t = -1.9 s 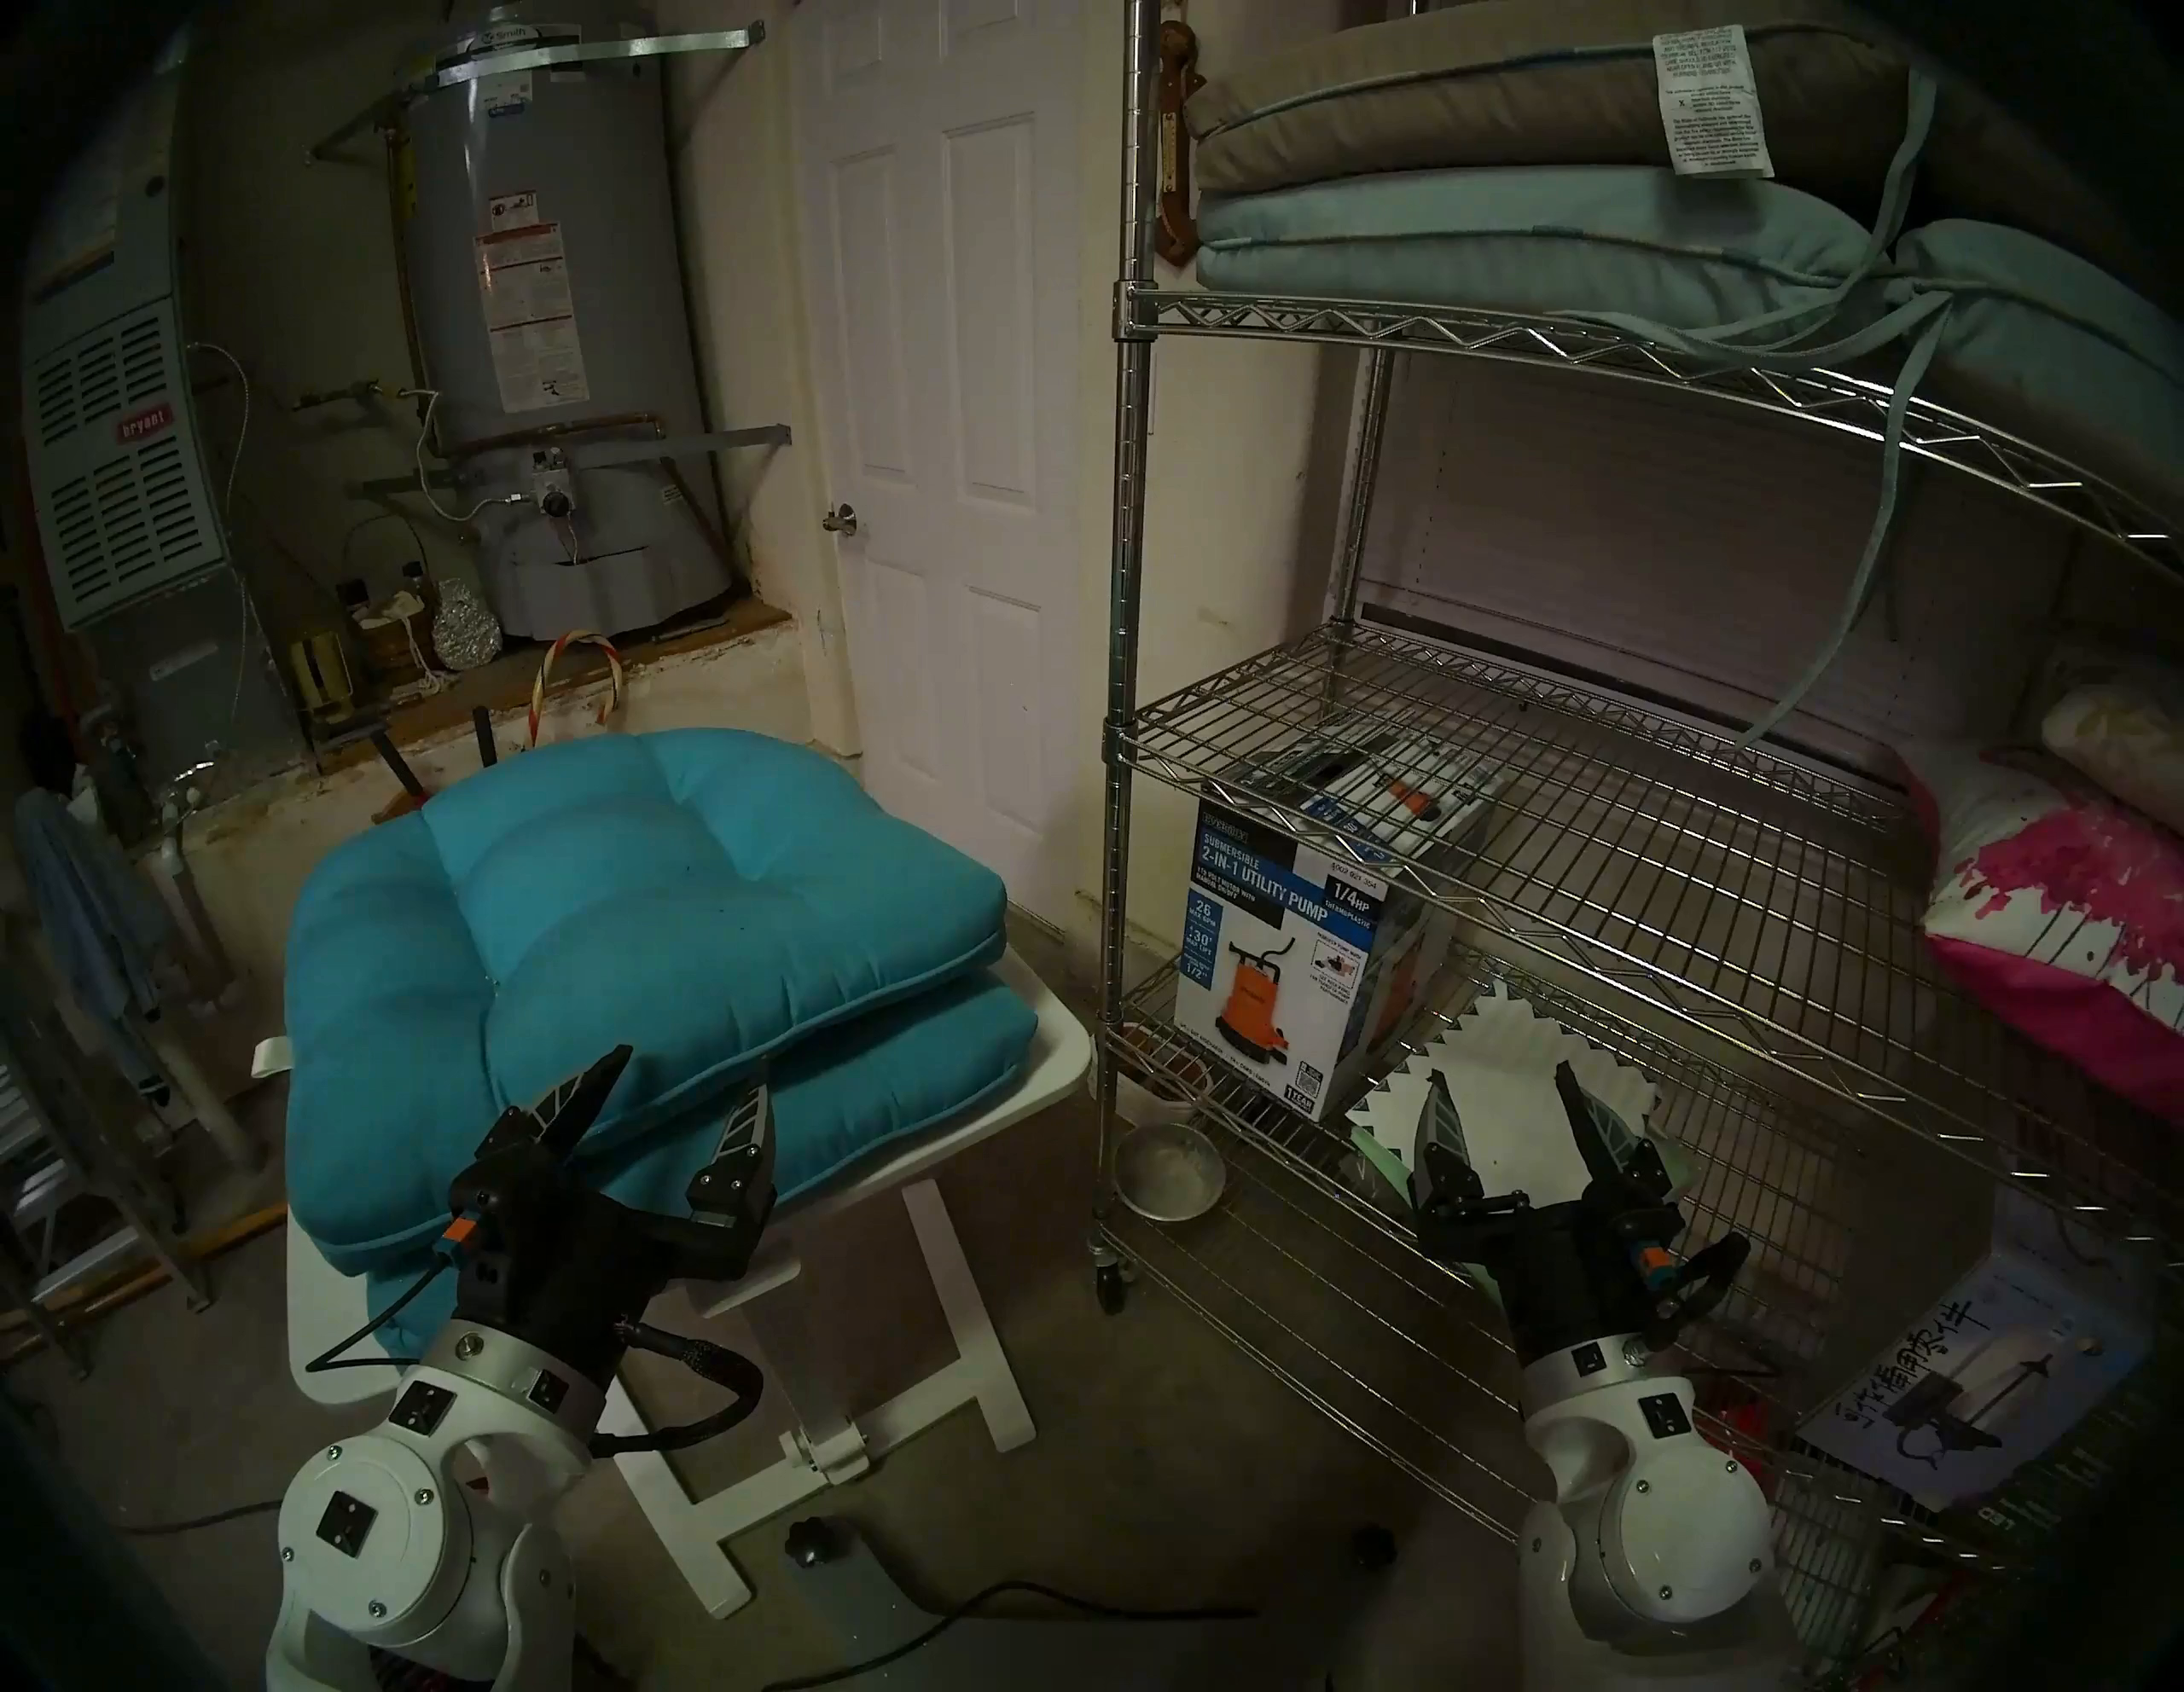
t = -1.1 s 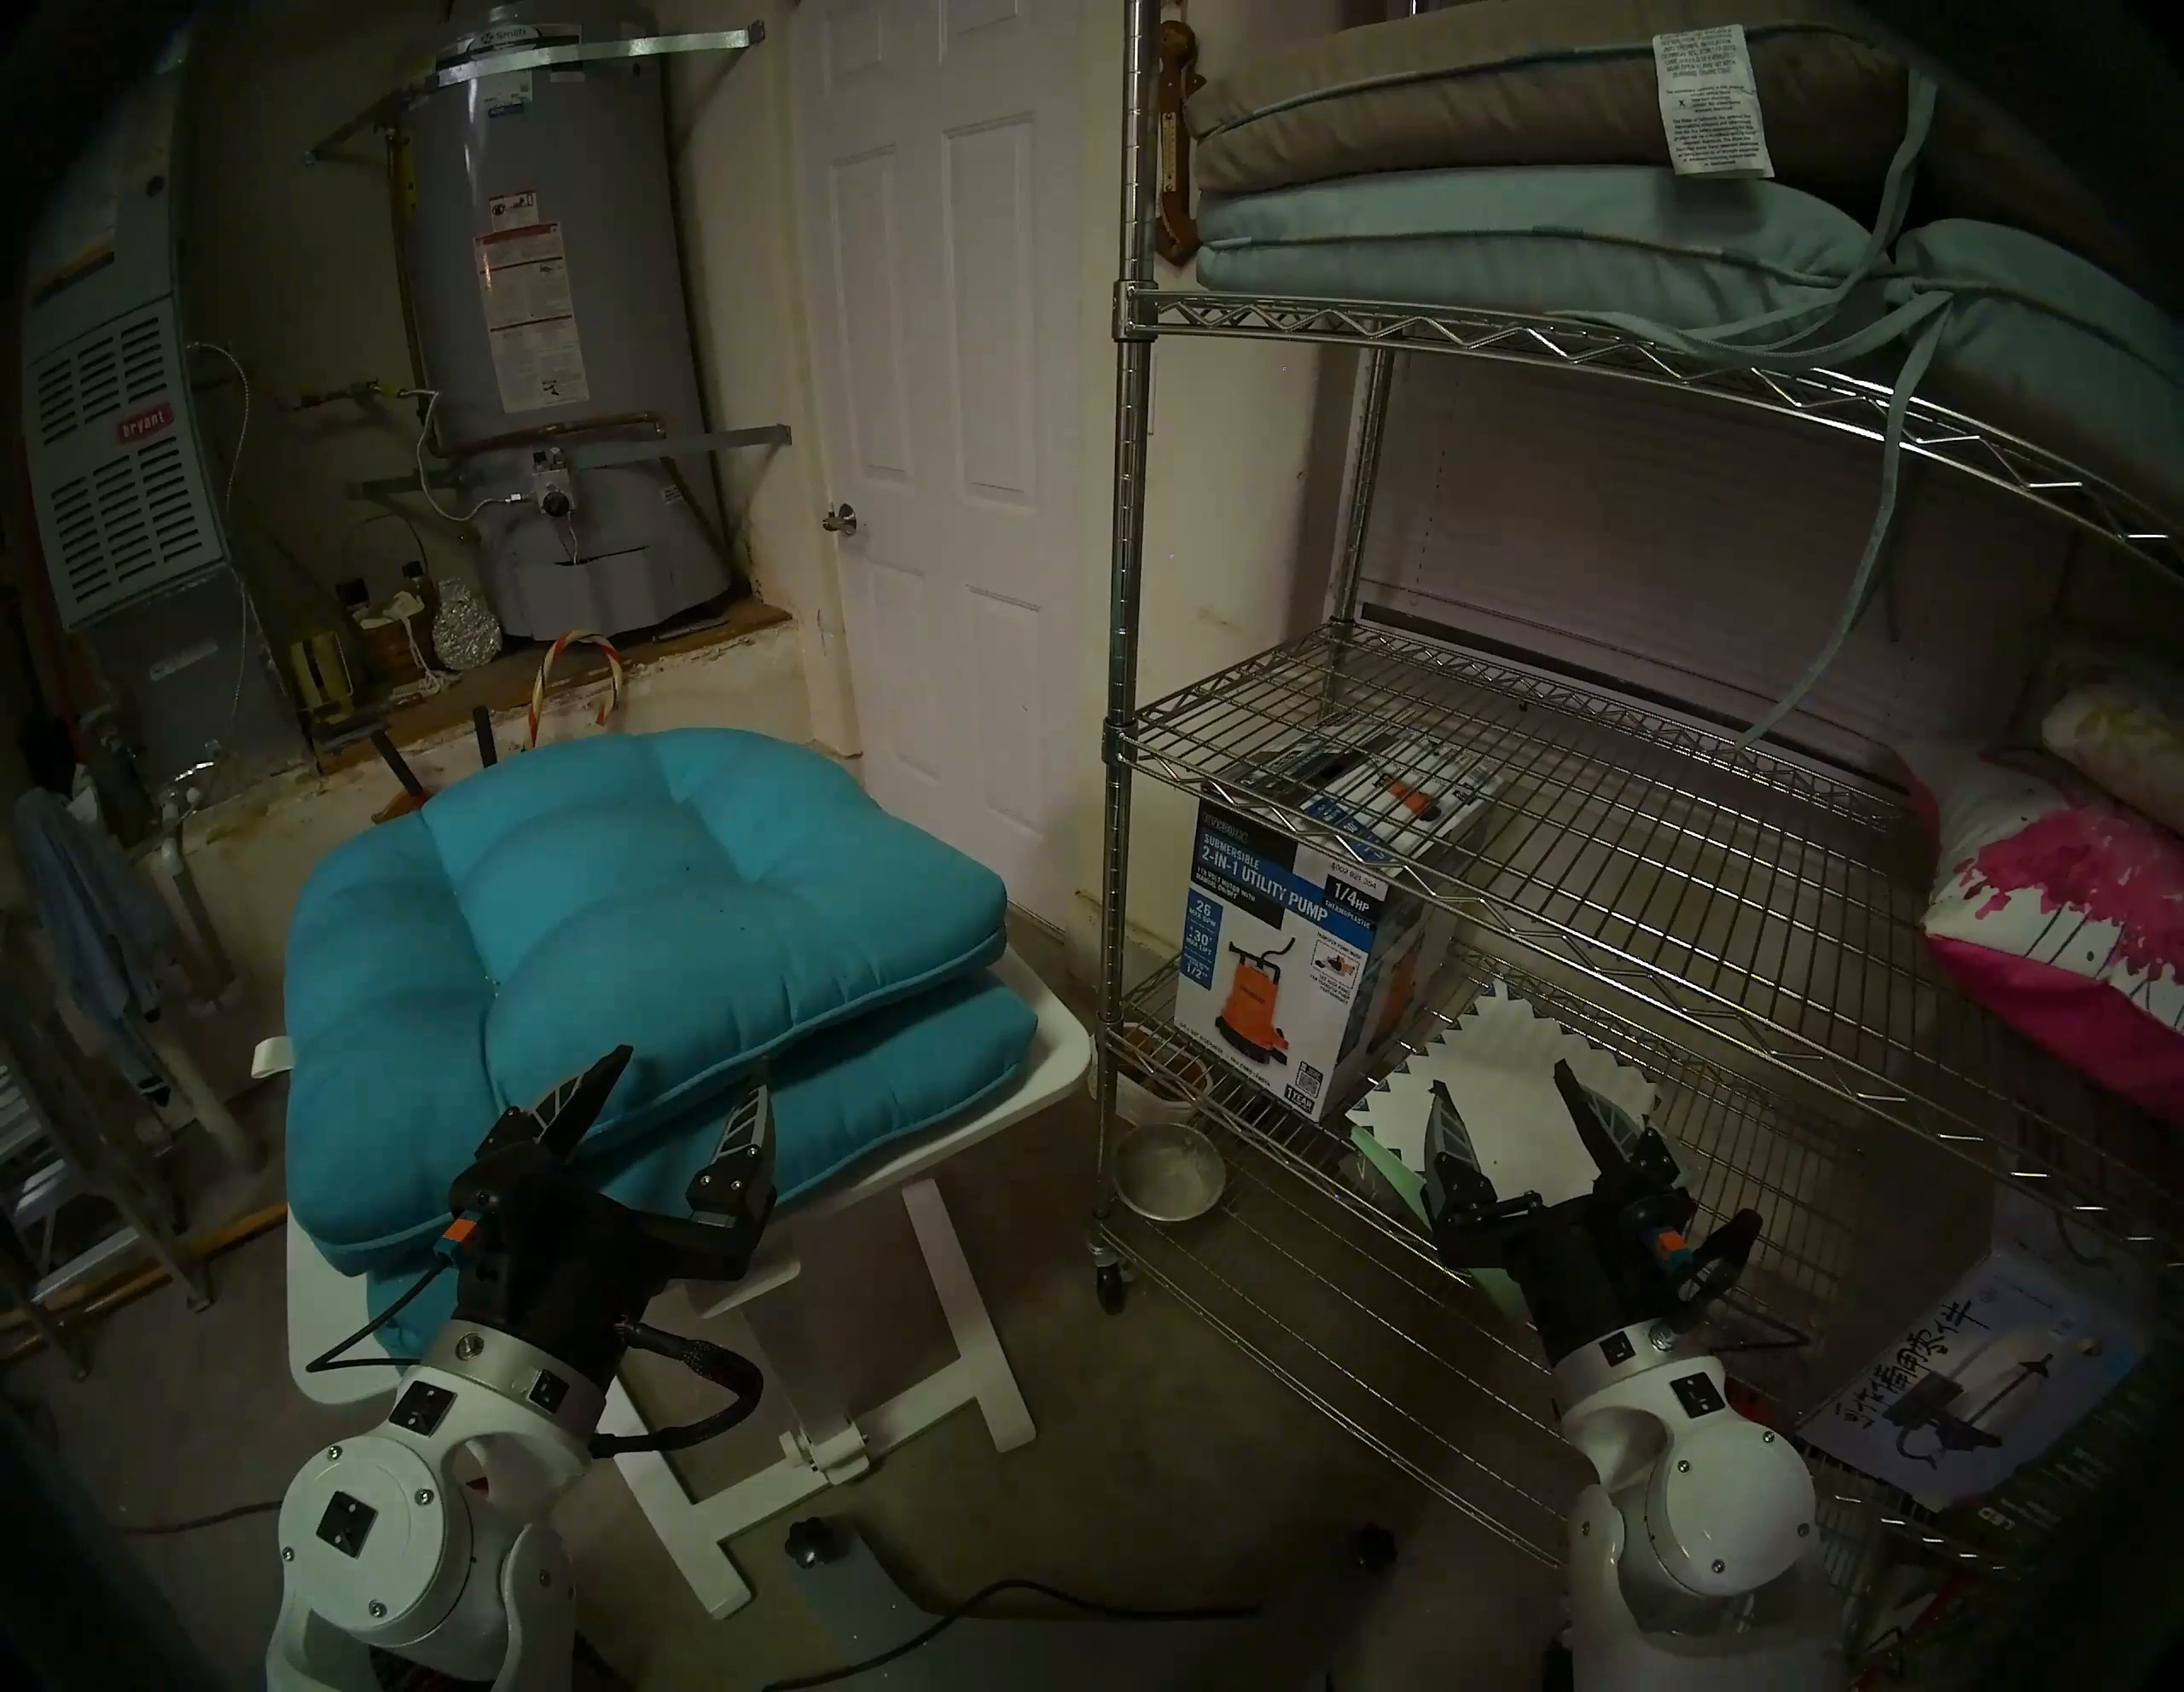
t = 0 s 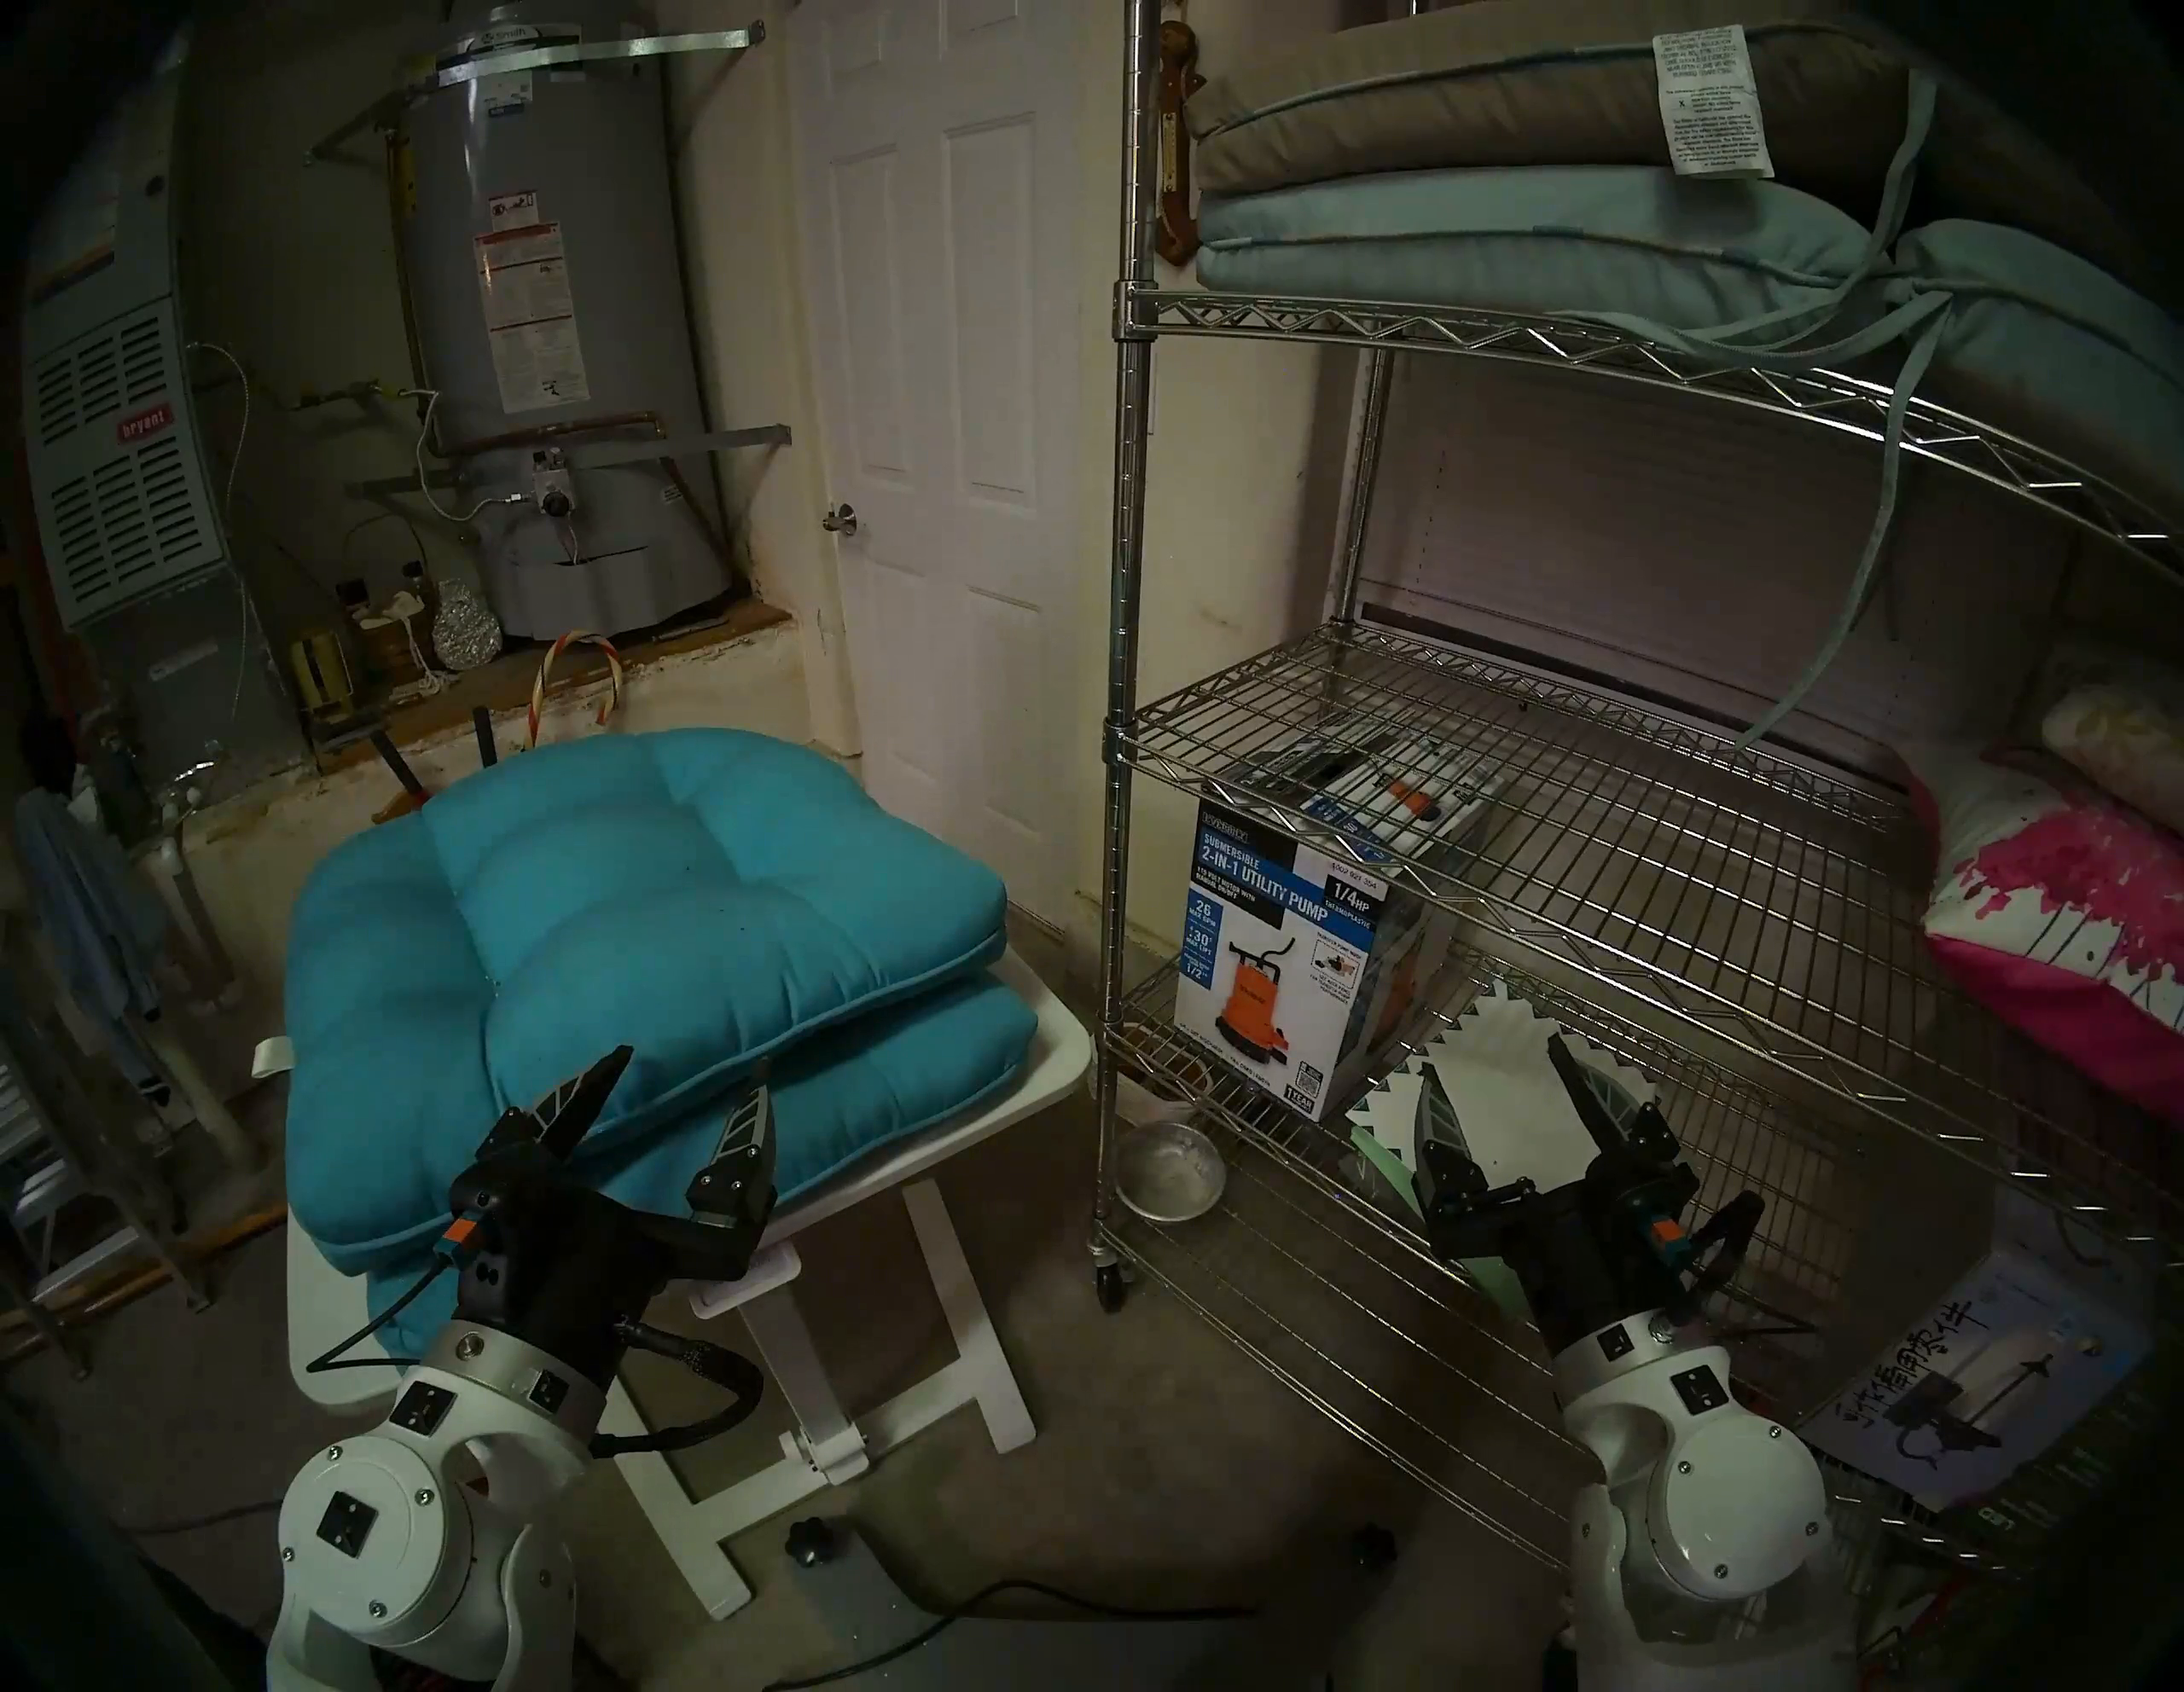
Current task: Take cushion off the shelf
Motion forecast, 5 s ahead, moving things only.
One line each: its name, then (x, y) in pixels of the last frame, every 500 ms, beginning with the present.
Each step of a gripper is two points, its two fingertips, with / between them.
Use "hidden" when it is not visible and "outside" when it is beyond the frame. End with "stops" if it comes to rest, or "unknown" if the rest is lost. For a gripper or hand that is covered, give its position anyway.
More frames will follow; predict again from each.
pink patterned cushion: (2068, 921) (2068, 921) (2068, 921) (2070, 924) (2071, 927) (2062, 939) (2029, 967) (1963, 970) (1854, 944) (1735, 911) (1624, 877)
cream floral cushion: (2123, 730) (2123, 730) (2123, 730) (2124, 733) (2126, 736) (2115, 739) (2076, 740) (2015, 732) (1914, 702) (1798, 666) (1689, 634)
robot's right gripper: (1546, 1051)/(1427, 1069) (1690, 998)/(1548, 1049) (1865, 941)/(1729, 1005) (1963, 886)/(1850, 949) (2000, 859)/(1913, 923) (2010, 855)/(1934, 920) (1839, 870)/(1835, 873) (1679, 819)/(1675, 823) (1512, 788)/(1509, 792) (1359, 765)/(1356, 769) (1249, 742)/(1247, 746)

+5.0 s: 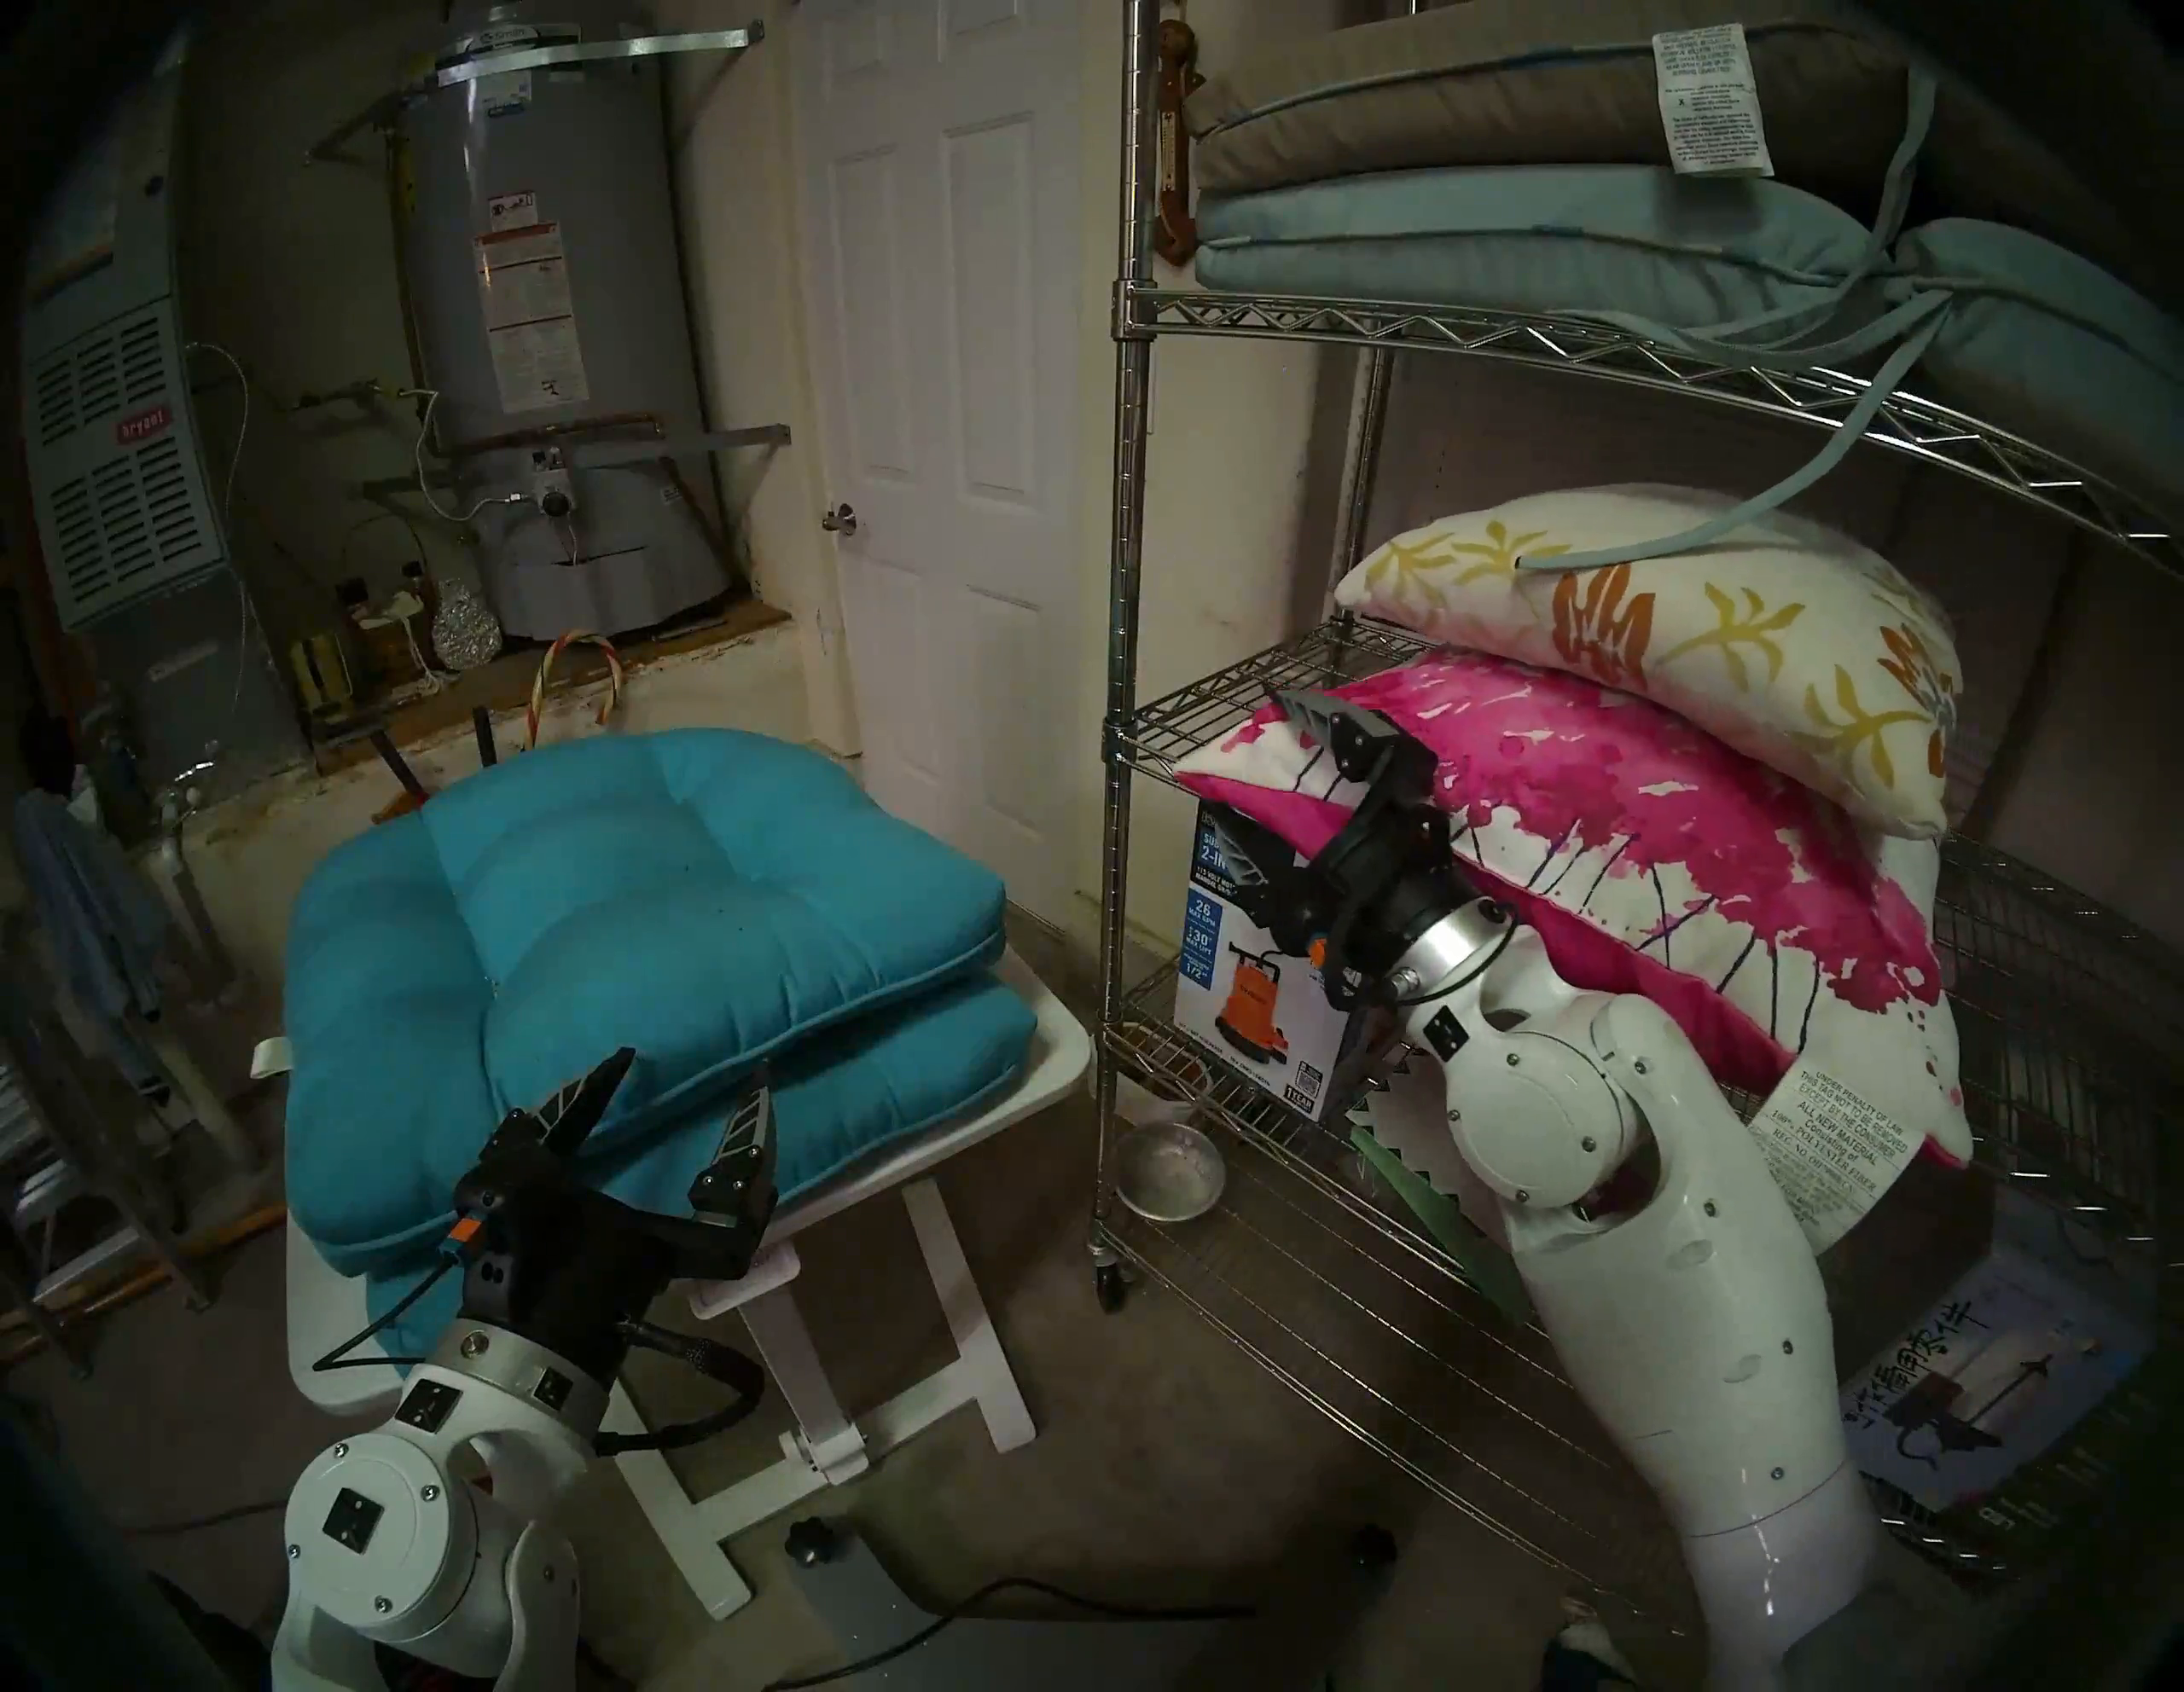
robot's right gripper: (1249, 742)/(1247, 746) (1252, 637)/(1193, 737) (1271, 670)/(1188, 773) (1215, 764)/(1123, 879) (1368, 803)/(1264, 912) (1514, 832)/(1395, 931) (1612, 882)/(1477, 971) (1687, 945)/(1538, 1029) (1823, 989)/(1668, 1070) (1907, 1040)/(1769, 1130) (1946, 1066)/(1821, 1159)

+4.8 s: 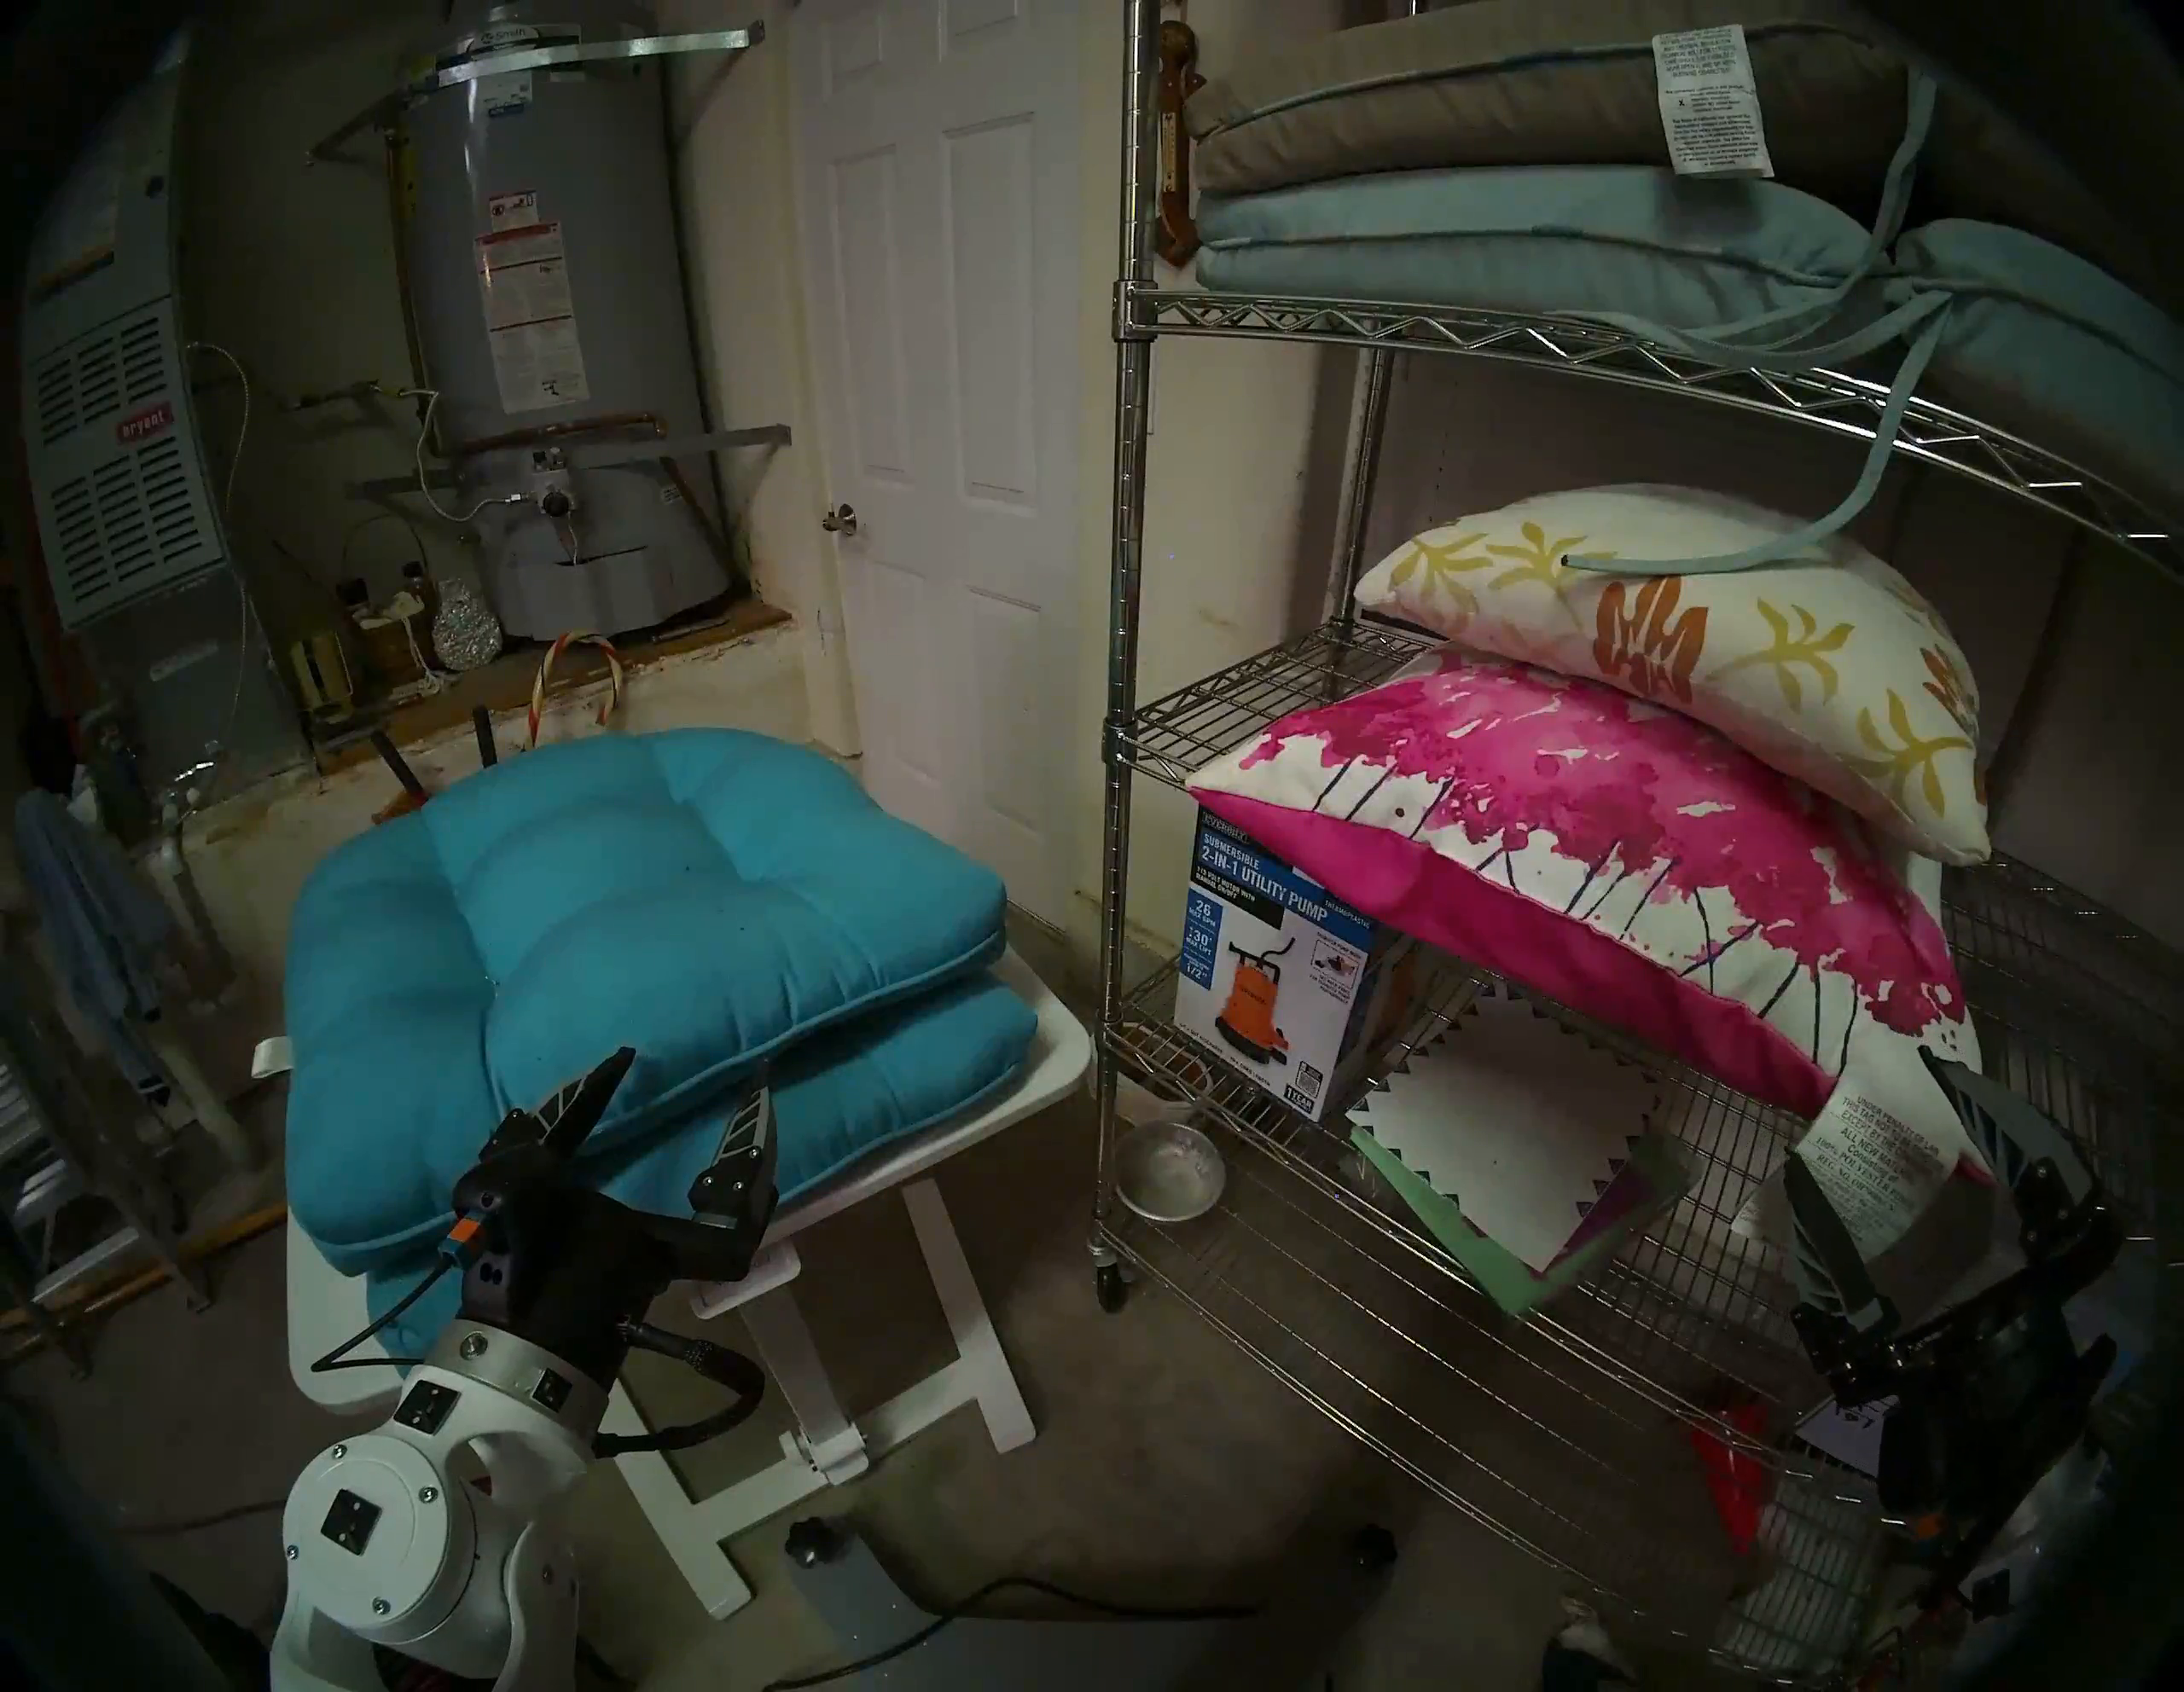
robot's left gripper: (632, 1056)/(761, 1070) (632, 1060)/(761, 1075) (632, 1060)/(761, 1075) (632, 1060)/(761, 1074) (632, 1060)/(761, 1074) (616, 1037)/(748, 1058) (584, 944)/(725, 1006) (636, 826)/(777, 908) (779, 734)/(912, 834) (889, 655)/(1016, 766) (913, 591)/(1041, 695)
robot's right gripper: (1930, 1065)/(1800, 1157) (1925, 1080)/(1813, 1179) (1922, 1039)/(1821, 1141) (1919, 1038)/(1828, 1138) (1912, 1025)/(1822, 1124) stops

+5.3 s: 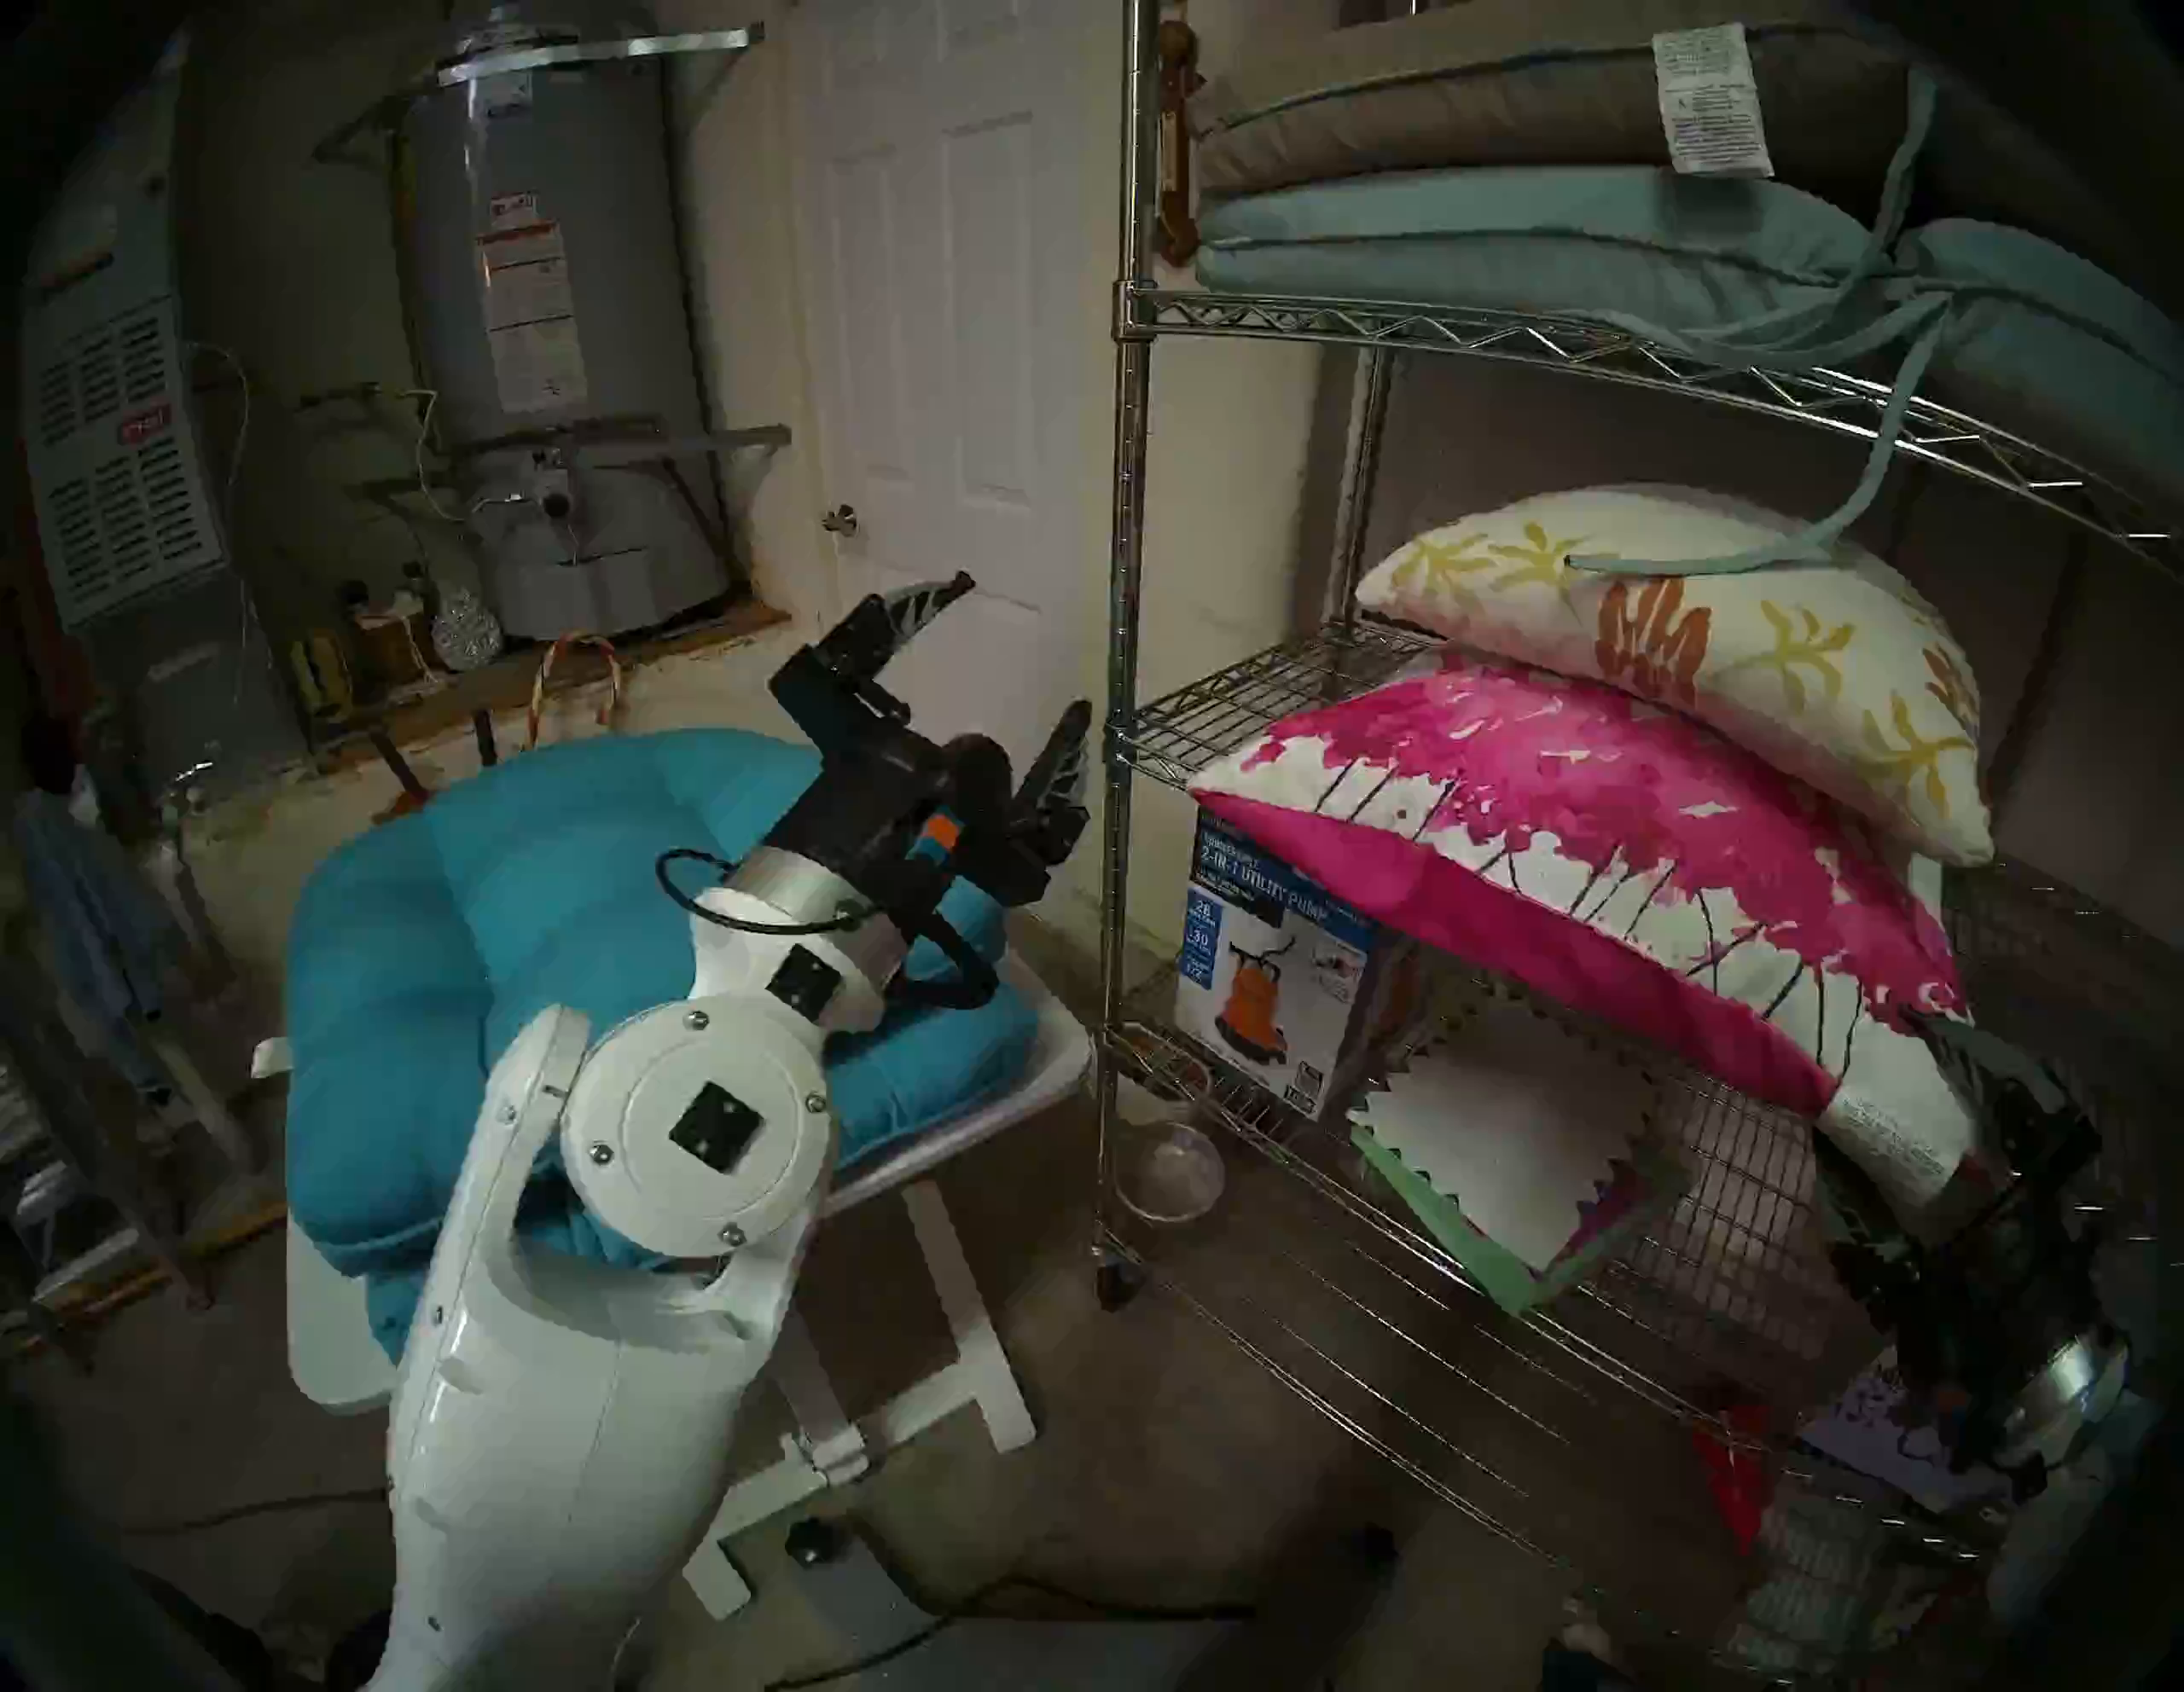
robot's left gripper: (971, 585)/(1079, 701) (1077, 577)/(1150, 703) (1193, 542)/(1249, 676) (1249, 517)/(1297, 650) (1339, 514)/(1379, 651) (1389, 515)/(1422, 652) (1452, 530)/(1478, 665) (1514, 507)/(1532, 647) (1550, 513)/(1561, 653) (1559, 528)/(1566, 663) (1527, 581)/(1529, 596)

